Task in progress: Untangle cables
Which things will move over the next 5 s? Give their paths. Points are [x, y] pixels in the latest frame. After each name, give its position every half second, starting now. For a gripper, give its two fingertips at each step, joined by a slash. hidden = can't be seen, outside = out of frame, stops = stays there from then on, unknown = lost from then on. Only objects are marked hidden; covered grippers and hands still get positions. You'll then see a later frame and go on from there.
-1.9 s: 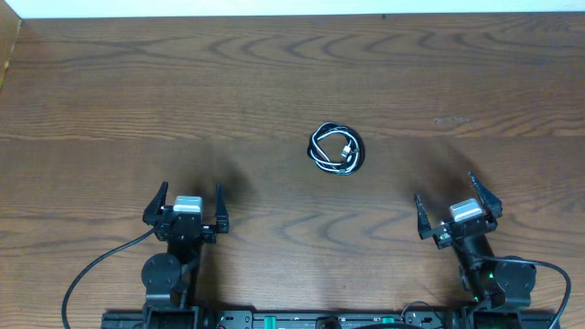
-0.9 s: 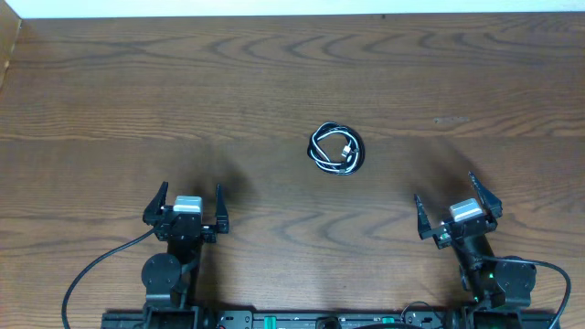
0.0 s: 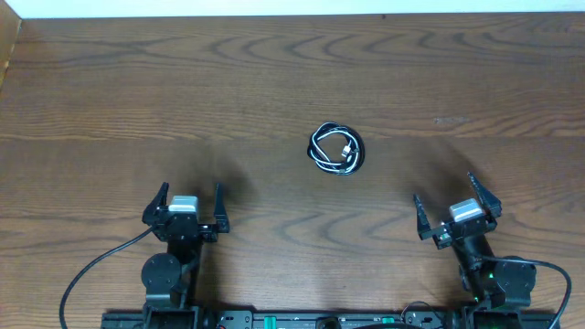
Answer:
black cable: [337, 149] [337, 149] [337, 149] [337, 149] [337, 149] [337, 149] [337, 149] [336, 146] [336, 139] [350, 123] [349, 128]
white cable: [335, 149] [335, 149] [335, 149] [335, 149] [335, 149] [335, 149] [335, 149] [335, 147] [336, 144] [350, 128] [349, 135]
robot's left gripper: [169, 186]/[219, 189] [168, 176]/[220, 181] [179, 120]/[232, 132] [236, 87]/[282, 98] [277, 80]/[316, 92] [316, 114]/[335, 124] [317, 120]/[330, 128] [320, 128]/[326, 132] [320, 125]/[321, 126] [332, 107]/[334, 108] [332, 112]/[334, 113]
robot's right gripper: [415, 196]/[465, 176] [418, 191]/[470, 171] [421, 166]/[471, 143] [416, 147]/[461, 127] [405, 145]/[443, 130] [408, 145]/[440, 134] [409, 145]/[441, 134] [409, 146]/[441, 136] [410, 130]/[443, 122] [398, 109]/[425, 110] [353, 110]/[369, 115]

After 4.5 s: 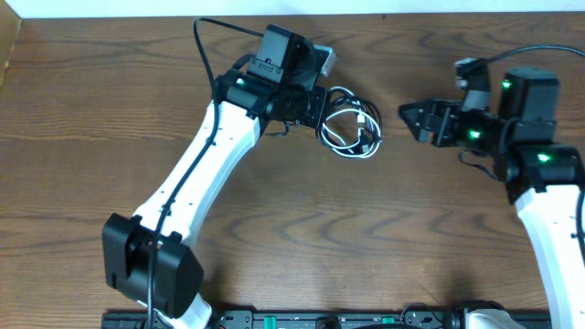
black cable: [350, 123] [349, 128] [348, 132] [358, 136] [363, 139] [346, 141] [329, 142] [319, 143] stops
white cable: [350, 128] [349, 135] [349, 142] [354, 139] [355, 136] [342, 142] [329, 149] [321, 153] stops
robot's left gripper: [332, 107]/[334, 108] [332, 112]/[334, 113] [332, 115]/[334, 116] [338, 119]/[340, 119] [328, 113]/[329, 113] [308, 109]/[329, 112] [304, 121]/[325, 125] [287, 156]/[297, 154] [292, 164]/[301, 162] [304, 171]/[316, 167] [305, 174]/[316, 169]
robot's right gripper: [398, 109]/[425, 110] [353, 110]/[369, 115] [344, 127]/[354, 133] [362, 155]/[372, 160] [407, 161]/[413, 163] [380, 167]/[381, 167] [389, 151]/[410, 157] [397, 150]/[423, 157] [401, 151]/[428, 159] stops

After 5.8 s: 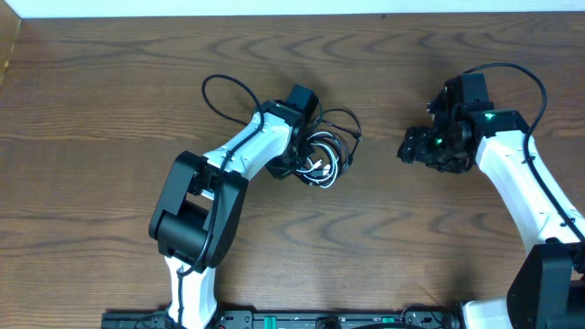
black cable: [329, 149] [326, 151] [324, 153] [319, 152] [308, 154] [318, 150] [354, 129] [367, 136] [369, 137] [368, 138] [364, 137]
white cable: [318, 162] [319, 161] [319, 161] [317, 162] [308, 162] [321, 158] [360, 140] [369, 140] stops
robot's left gripper: [293, 169]/[294, 169] [303, 127]/[305, 127] [301, 129]/[303, 128] [299, 129]/[303, 129] [298, 132]/[302, 131] [298, 131]/[302, 131] [304, 129]/[320, 129] [319, 114]/[348, 122] [333, 118]/[361, 131] [342, 130]/[362, 141] [353, 136]/[355, 137]
robot's right gripper: [400, 153]/[429, 160] [368, 139]/[388, 141] [339, 154]/[357, 156] [321, 158]/[335, 160] [321, 157]/[322, 157] [325, 134]/[325, 134] [347, 116]/[347, 116] [412, 114]/[424, 121] [429, 128]/[444, 137] [429, 132]/[445, 141] [429, 133]/[445, 143]

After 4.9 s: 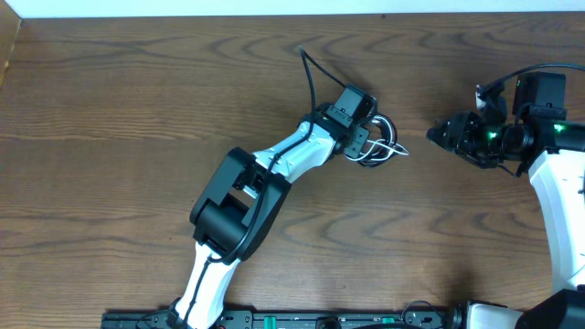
black cable: [371, 138] [345, 134] [332, 130] [325, 131] [342, 144] [352, 154] stops
white cable: [375, 142] [353, 149] [339, 147] [337, 148] [350, 156] [359, 158] stops
robot's left gripper: [350, 133]/[361, 139] [351, 136]/[352, 136] [334, 108]/[336, 109] [334, 106]/[336, 107] [325, 104]/[326, 104] [299, 96]/[300, 96] [309, 110]/[321, 110] [319, 147]/[333, 146] [325, 169]/[345, 166] [327, 172]/[348, 169] [328, 174]/[343, 170]
robot's right gripper: [429, 133]/[445, 143] [428, 128]/[446, 137] [390, 116]/[405, 120] [343, 124]/[356, 127] [359, 150]/[369, 154] [392, 153]/[392, 153] [373, 136]/[389, 142] [388, 139]/[405, 148] [388, 141]/[406, 150] stops

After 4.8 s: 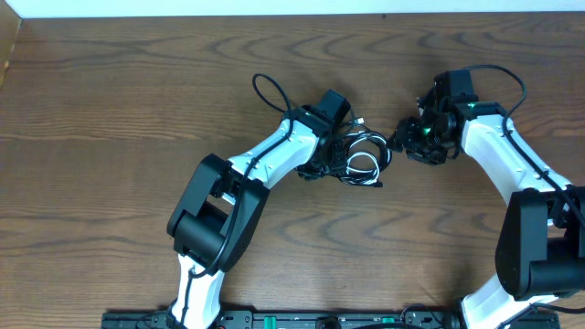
black cable: [353, 155] [358, 155] [351, 148] [336, 117] [330, 118] [335, 132] [293, 117] [286, 117] [288, 117] [292, 121] [294, 127]
white cable: [361, 158] [364, 160] [352, 156] [330, 136] [325, 138] [334, 155] [295, 143] [295, 151] [289, 146] [289, 153] [297, 161]
robot's left gripper: [326, 175]/[344, 171] [333, 168]/[339, 167] [325, 146]/[326, 146] [327, 99]/[329, 99] [332, 101]/[333, 101] [331, 101]/[333, 101] [278, 76]/[279, 76] [276, 76]/[278, 75] [283, 76]/[284, 76] [285, 77]/[286, 77] [271, 81]/[273, 81]
robot's right gripper: [388, 144]/[407, 153] [388, 145]/[407, 154] [385, 143]/[402, 148] [345, 109]/[360, 110] [324, 112]/[341, 120] [324, 128]/[324, 128] [362, 158]/[362, 158] [322, 140]/[334, 139] [287, 161]/[298, 140] [282, 163]/[290, 143] [286, 155]/[286, 155]

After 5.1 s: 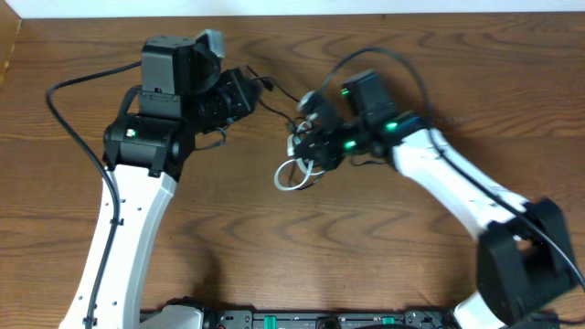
black cable: [294, 128] [260, 153] [234, 150] [301, 166] [330, 171] [331, 171] [331, 171] [332, 173] [334, 176] [328, 143] [322, 110]
white cable: [299, 163] [264, 166] [237, 161] [299, 181] [322, 188] [322, 187] [322, 187] [322, 189] [323, 193] [326, 161] [329, 130]
robot's left gripper: [254, 87]/[256, 86] [200, 111]/[202, 110] [236, 112]/[237, 112] [312, 118]/[313, 118] [282, 120]/[307, 127] [328, 171]/[346, 183] [334, 181]/[351, 185] [341, 191]/[357, 193] [353, 196]/[354, 196] [369, 118]/[370, 118] [335, 65]/[336, 63]
robot's right gripper: [300, 150]/[300, 150] [370, 122]/[370, 122] [377, 124]/[377, 124] [417, 117]/[417, 117] [421, 120]/[427, 122] [420, 122]/[428, 125] [420, 123]/[428, 126] [420, 124]/[429, 126] [420, 124]/[430, 127] [418, 121]/[428, 124] [373, 105]/[385, 103]

